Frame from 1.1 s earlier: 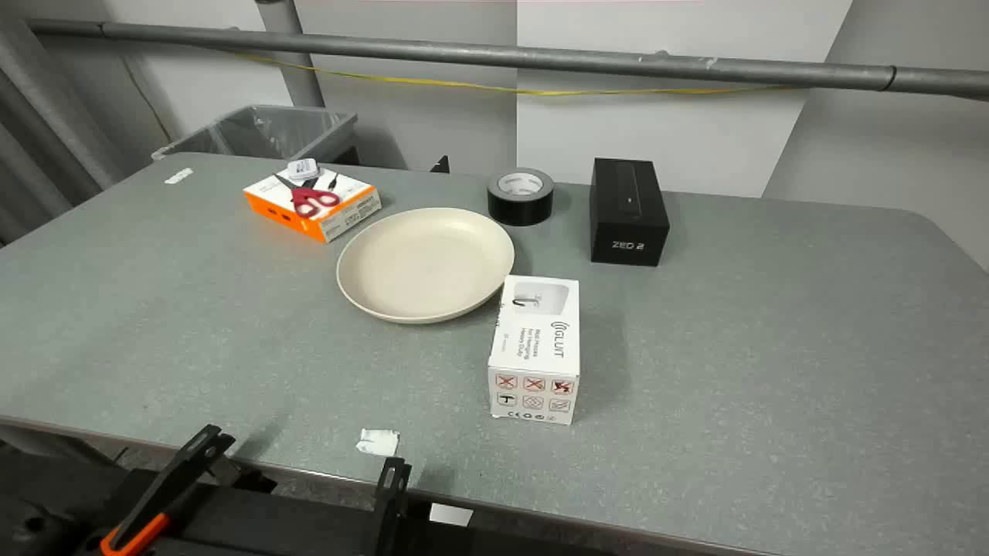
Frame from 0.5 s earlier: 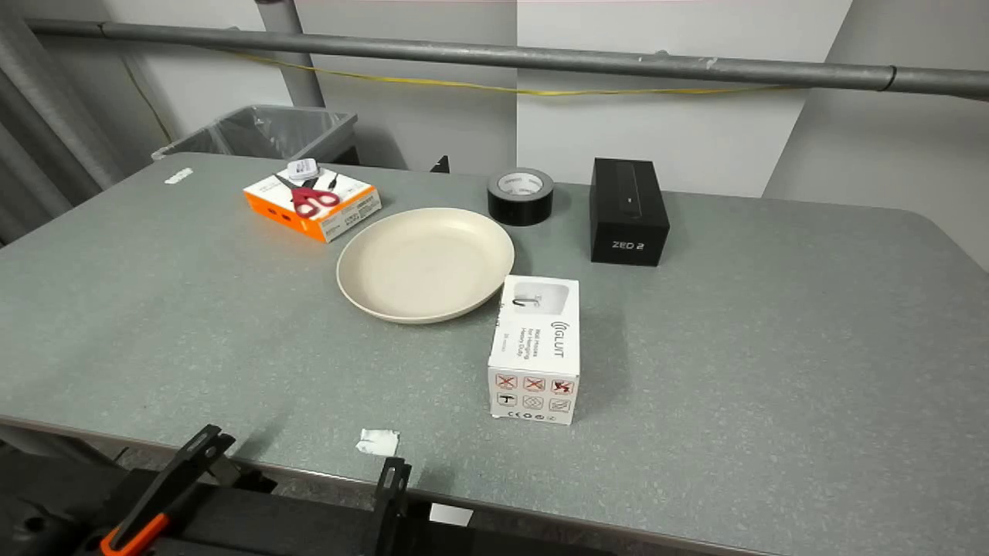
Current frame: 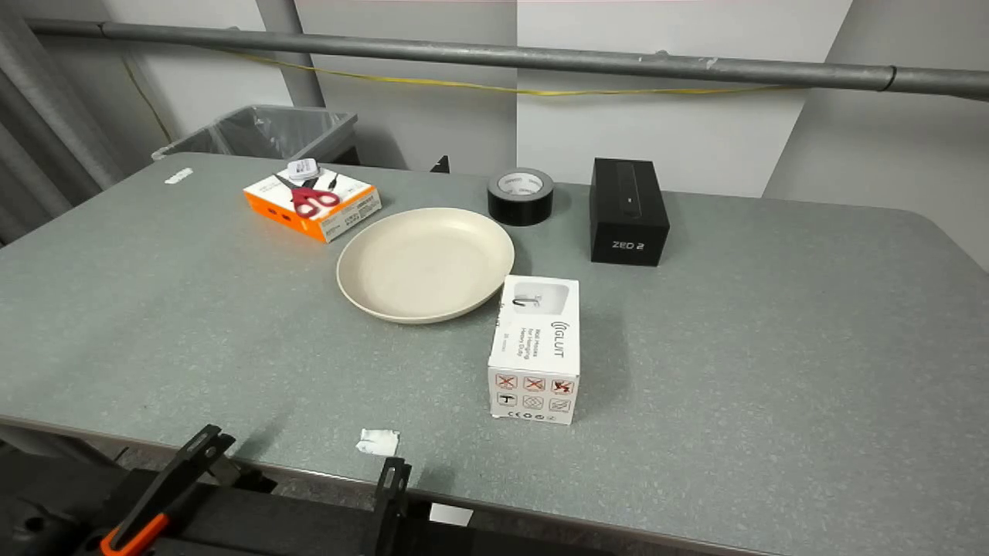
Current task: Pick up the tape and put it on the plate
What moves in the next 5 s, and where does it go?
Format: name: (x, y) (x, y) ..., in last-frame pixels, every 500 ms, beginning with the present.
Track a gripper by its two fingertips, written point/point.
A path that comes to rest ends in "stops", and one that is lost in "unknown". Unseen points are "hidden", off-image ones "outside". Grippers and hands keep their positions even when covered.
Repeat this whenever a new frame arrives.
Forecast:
black tape roll: (521, 196) (521, 196) (521, 196) (521, 196) (521, 196) (521, 196) (521, 196) (519, 196) (509, 184) (489, 144) (453, 151)
black robot gripper: outside (391, 19)/(473, 29) (398, 27)/(476, 38) (425, 70)/(488, 81) (445, 102)/(498, 113) (458, 127)/(506, 138) (473, 168)/(511, 181) (479, 178)/(504, 187) (482, 164)/(492, 168) (459, 123)/(471, 127) (417, 130)/(431, 135)

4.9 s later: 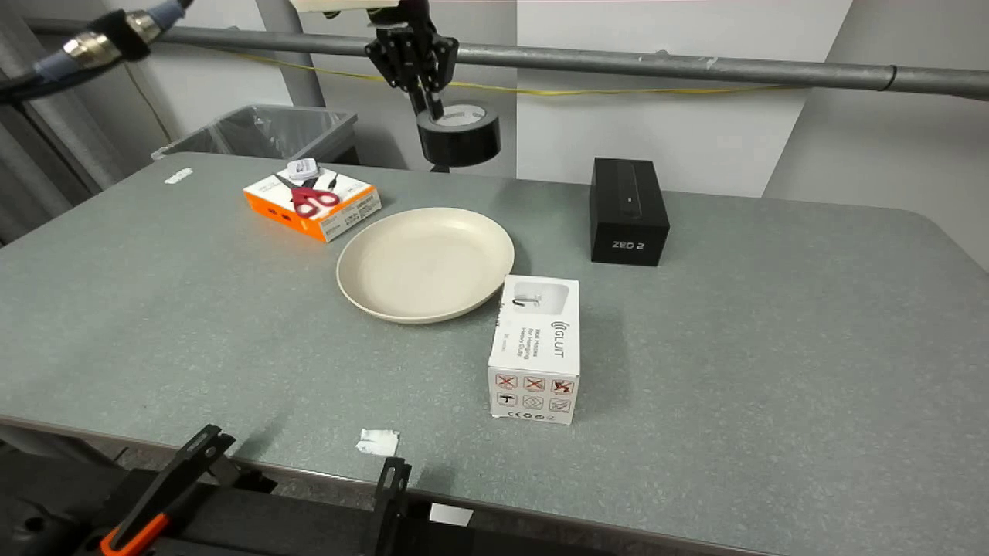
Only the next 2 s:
black tape roll: (459, 134) (437, 197) (430, 243) (435, 251) (436, 252)
black robot gripper: (423, 113)/(437, 117) (400, 177)/(414, 182) (396, 223)/(409, 228) (400, 227)/(425, 235) (395, 214)/(443, 229)

